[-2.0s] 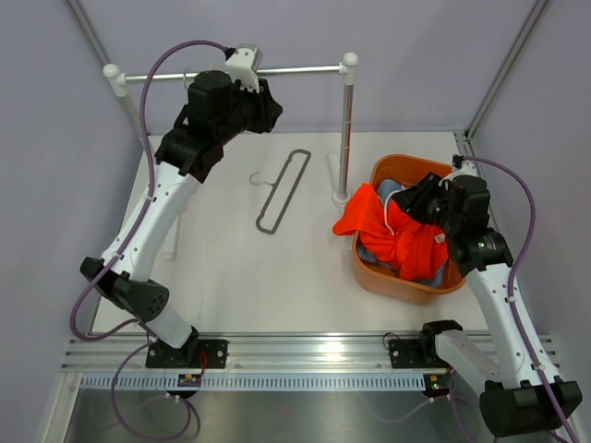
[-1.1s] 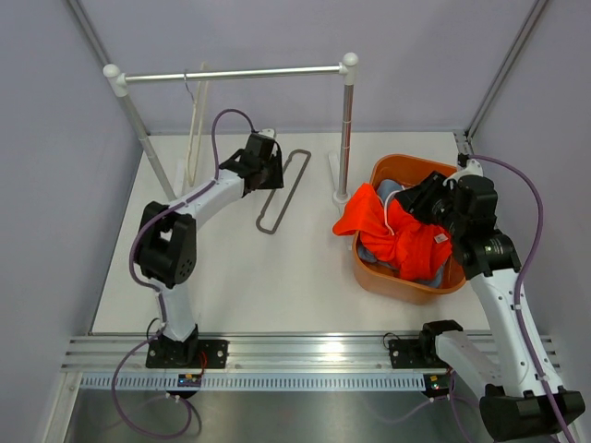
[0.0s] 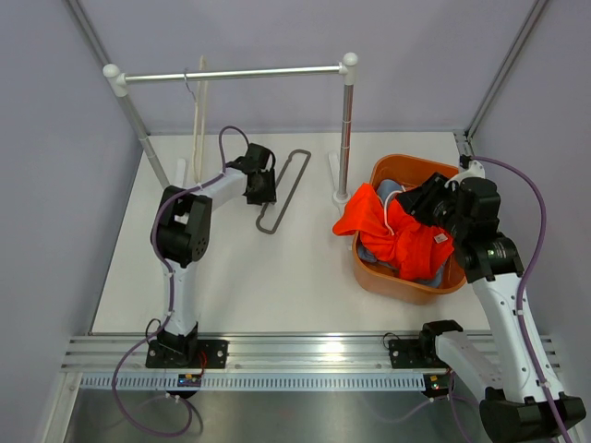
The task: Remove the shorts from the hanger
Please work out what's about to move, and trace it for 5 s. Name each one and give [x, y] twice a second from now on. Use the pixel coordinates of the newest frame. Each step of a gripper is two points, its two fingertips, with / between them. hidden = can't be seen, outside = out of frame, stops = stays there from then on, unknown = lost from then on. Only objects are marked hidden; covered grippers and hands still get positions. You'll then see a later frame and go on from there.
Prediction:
grey hanger: [283, 191] [279, 188] [276, 190] [274, 194] [274, 197] [274, 197] [273, 197] [271, 195] [270, 199] stops
robot's left gripper: [262, 204]/[273, 203] [266, 203]/[267, 203] [263, 205]/[265, 205] [260, 200]/[262, 200] [258, 197]/[261, 197] [251, 206]/[263, 206] [258, 206]/[260, 206] [259, 207]/[262, 207] [260, 208]/[260, 208] [254, 205]/[254, 205] [256, 206]/[256, 206]
robot's right gripper: [399, 195]/[406, 199] [399, 196]/[407, 200] [399, 196]/[407, 200] [396, 195]/[406, 200] [365, 194]/[375, 199] [333, 206]/[344, 209] [325, 204]/[336, 206] [325, 203]/[337, 206] [327, 201]/[339, 204] [325, 203]/[336, 206] [306, 203]/[318, 207]

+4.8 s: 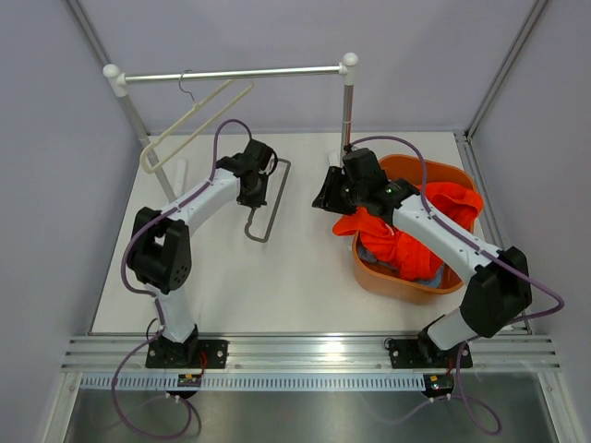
grey hanger: [267, 200] [271, 196] [272, 199] [268, 211] [270, 216] [271, 216] stops
robot's left gripper: [255, 206]/[255, 206] [258, 202]/[258, 202] [260, 200]/[260, 200] [259, 201]/[259, 201] [259, 211]/[259, 211] [257, 233]/[273, 236] [255, 225]/[272, 227] [254, 220]/[271, 222] [259, 231]/[276, 234] [266, 235]/[282, 238] [279, 236]/[280, 236]
robot's right gripper: [314, 204]/[325, 207] [288, 202]/[303, 210] [278, 197]/[290, 210] [270, 197]/[277, 212] [267, 197]/[273, 204] [276, 208]/[284, 213] [283, 190]/[294, 194] [290, 204]/[301, 207] [292, 208]/[303, 211] [295, 213]/[306, 217] [300, 212]/[312, 216]

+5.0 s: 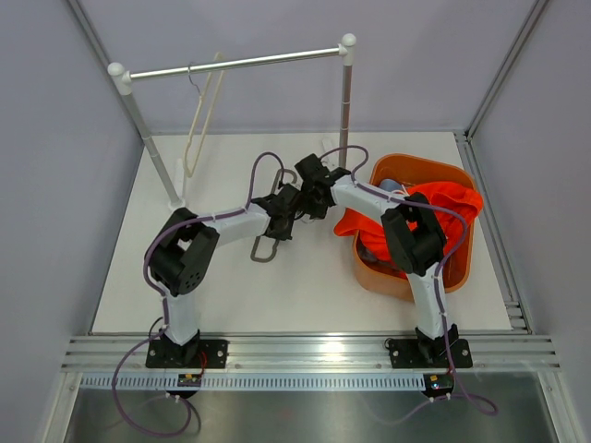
grey hanger: [275, 216] [272, 220] [278, 215] [285, 213] [290, 202] [289, 202] [290, 201] [296, 207] [306, 210] [311, 212] [314, 211]
robot's left gripper: [279, 236]/[279, 236] [276, 240]/[276, 240] [282, 234]/[282, 234] [288, 232]/[288, 232] [293, 221]/[293, 221] [292, 222]/[292, 222] [293, 222]/[293, 222] [295, 227]/[297, 228] [293, 226]/[309, 233] [304, 226]/[318, 234] [304, 224]/[304, 225]
robot's right gripper: [299, 213]/[311, 217] [303, 192]/[316, 197] [309, 174]/[324, 179] [324, 165]/[343, 172] [320, 172]/[339, 180] [310, 164]/[328, 172] [306, 167]/[315, 172] [311, 173]/[311, 173] [319, 174]/[319, 174] stops

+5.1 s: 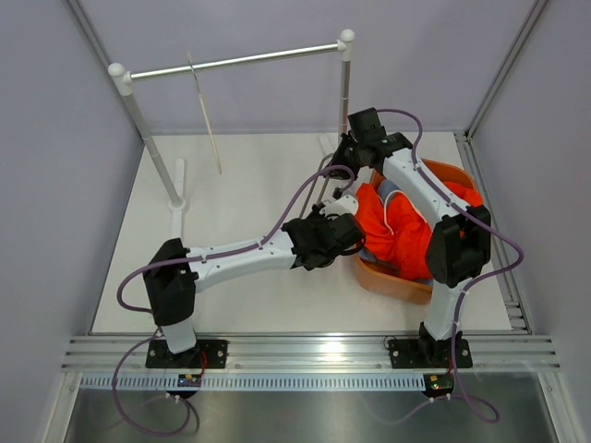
grey hanger: [314, 210] [316, 209] [318, 195] [294, 187] [281, 143] [283, 106] [269, 96] [259, 89] [260, 90] [258, 94] [255, 98]
robot's left gripper: [303, 223]/[304, 224] [303, 223]/[304, 223] [302, 216]/[303, 217] [285, 202]/[286, 202] [276, 153]/[277, 153] [280, 122]/[281, 122] [269, 114]/[270, 114] [259, 106]/[260, 106] [262, 109]/[262, 109] [258, 113]/[259, 113] [256, 114]/[258, 114]
robot's right gripper: [324, 175]/[324, 175] [319, 172]/[332, 179] [329, 140]/[349, 152] [365, 123]/[387, 137] [389, 129]/[413, 143] [391, 143]/[416, 156] [389, 150]/[413, 161] [387, 152]/[412, 163] [382, 156]/[406, 166] stops

